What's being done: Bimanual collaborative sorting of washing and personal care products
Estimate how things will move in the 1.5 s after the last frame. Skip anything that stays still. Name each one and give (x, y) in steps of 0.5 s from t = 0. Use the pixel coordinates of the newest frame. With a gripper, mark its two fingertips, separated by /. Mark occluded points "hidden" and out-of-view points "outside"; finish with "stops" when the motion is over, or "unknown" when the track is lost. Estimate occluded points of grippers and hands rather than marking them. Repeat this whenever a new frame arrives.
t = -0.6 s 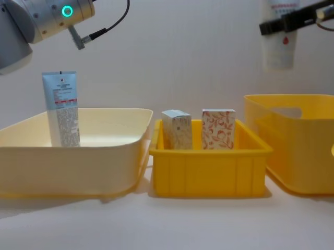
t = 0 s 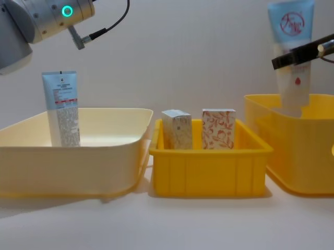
blue and white tube with red logo: (293, 51) (296, 83) stops
right gripper: (273, 64)/(281, 62) (271, 73)/(284, 70) (271, 76)/(285, 72) (271, 76)/(285, 73)

